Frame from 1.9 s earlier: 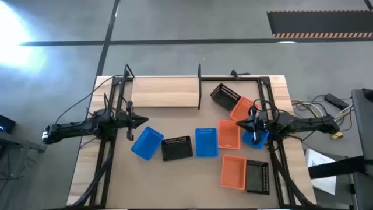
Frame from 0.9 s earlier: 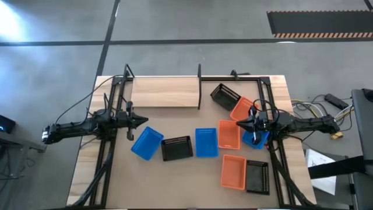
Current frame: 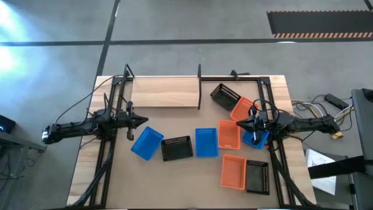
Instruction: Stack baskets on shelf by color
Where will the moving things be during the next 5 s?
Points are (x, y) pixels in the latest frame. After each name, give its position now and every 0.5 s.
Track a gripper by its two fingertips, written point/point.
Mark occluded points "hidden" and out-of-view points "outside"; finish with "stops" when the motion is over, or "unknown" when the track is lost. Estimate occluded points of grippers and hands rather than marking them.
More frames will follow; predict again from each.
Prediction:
blue plastic basket: (147, 143) (147, 143) (147, 143) (147, 143) (147, 143) (147, 143) (147, 143) (147, 143) (148, 139) (154, 105) (147, 94)
robot's left gripper: (149, 120)/(149, 120) (149, 120)/(149, 120) (149, 120)/(149, 120) (142, 112)/(142, 112) (155, 122)/(155, 122) (146, 147)/(146, 147) (144, 154)/(142, 160) (145, 155)/(143, 159) (146, 152)/(146, 152) (155, 116)/(155, 116) (149, 100)/(149, 100)

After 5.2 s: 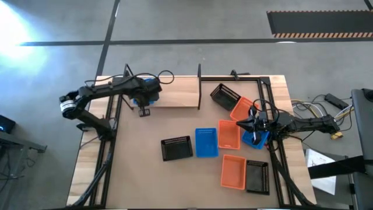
black plastic basket: (177, 148) (177, 148) (177, 148) (177, 148) (177, 148) (177, 146) (178, 143) (173, 124) (166, 99) (163, 90) (163, 90)
robot's left gripper: (146, 102)/(146, 102) (143, 103)/(143, 104) (143, 99)/(144, 103) (143, 108)/(143, 112) (163, 145)/(160, 149) (169, 150)/(163, 155) (169, 151)/(169, 151) (173, 129)/(173, 129) (165, 100)/(165, 100) stops

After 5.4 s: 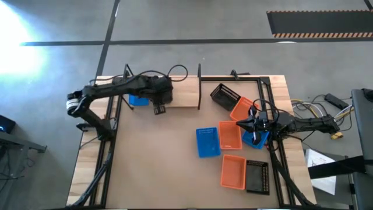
orange plastic basket: (230, 135) (230, 135) (230, 135) (230, 135) (230, 135) (230, 135) (230, 135) (219, 128) (200, 109) (182, 83) (185, 88)
robot's left gripper: (162, 95)/(163, 100) (188, 118)/(189, 123) (198, 127)/(199, 132) (199, 128)/(200, 133) (195, 124)/(196, 129) (195, 126)/(196, 132) (195, 131)/(196, 137) (184, 129)/(185, 134) (161, 123)/(163, 128) (160, 128)/(161, 133) (160, 128)/(162, 133)
robot's right gripper: (236, 124)/(236, 124) (236, 124)/(236, 124) (236, 124)/(236, 124) (237, 125)/(237, 125) (228, 130)/(228, 127) (230, 148)/(230, 143) (230, 151)/(230, 147) (228, 143)/(228, 143) (192, 119)/(192, 119) (184, 94)/(184, 94) (186, 98)/(186, 98)

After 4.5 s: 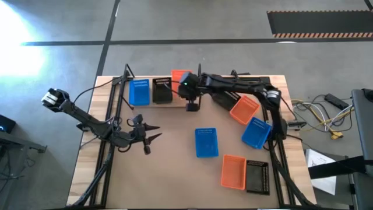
blue plastic basket: (206, 143) (206, 143) (206, 143) (206, 143) (206, 143) (206, 143) (206, 143) (206, 143) (207, 140) (191, 119) (163, 98)
robot's left gripper: (160, 128)/(161, 133) (160, 128)/(162, 133) (160, 128)/(162, 133) (160, 128)/(161, 133) (163, 131)/(164, 136) (192, 141)/(190, 146) (201, 149)/(194, 156) (203, 135)/(196, 141) (198, 141)/(197, 142) (191, 131)/(191, 131) (155, 97)/(155, 97)
robot's right gripper: (184, 94)/(184, 94) (186, 98)/(186, 98) (187, 98)/(187, 93) (201, 142)/(200, 137) (216, 159)/(217, 154) (220, 141)/(222, 137) (220, 142)/(221, 138) (225, 145)/(227, 141) (224, 142)/(226, 138) (225, 140)/(227, 136) (223, 136)/(225, 132)

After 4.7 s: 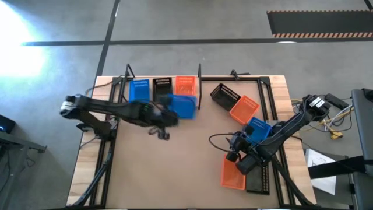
blue plastic basket: (180, 106) (152, 92) (140, 86) (137, 85) (136, 87) (138, 88) (139, 90) stops
robot's left gripper: (176, 115)/(176, 115) (147, 89)/(147, 89) (151, 89)/(151, 89) (144, 84)/(144, 84) (144, 86)/(144, 86) (146, 87)/(147, 87) (147, 87)/(150, 88) (151, 93)/(153, 95) (177, 118)/(178, 122) (177, 123)/(177, 127) (179, 125)/(179, 129)
robot's right gripper: (226, 138)/(228, 134) (222, 136)/(225, 132) (223, 136)/(225, 132) (222, 136)/(225, 132) (222, 136)/(225, 132) (222, 136)/(225, 132) (222, 136)/(225, 132) (224, 137)/(226, 133) (234, 119)/(236, 115) (232, 119)/(235, 115) (233, 123)/(234, 121)

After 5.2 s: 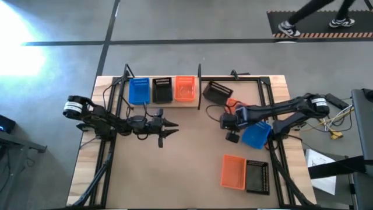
orange plastic basket: (236, 113) (212, 96) (188, 80) (185, 81) (185, 85) stops
robot's left gripper: (179, 125)/(179, 129) (179, 126)/(179, 130) (166, 128)/(166, 132) (164, 128)/(163, 132) (164, 127)/(164, 131) (164, 128)/(164, 131) (164, 128)/(164, 132) (167, 129)/(167, 133) (176, 132)/(176, 135) (188, 133)/(188, 137) (187, 132)/(187, 136)
robot's right gripper: (230, 125)/(230, 125) (211, 120)/(211, 120) (185, 92)/(185, 92) (186, 92)/(186, 92) (187, 92)/(187, 92) (186, 93)/(186, 89) (197, 134)/(196, 131) (234, 153)/(235, 151) (240, 148)/(241, 146) (232, 115)/(233, 112) (220, 102)/(221, 97)

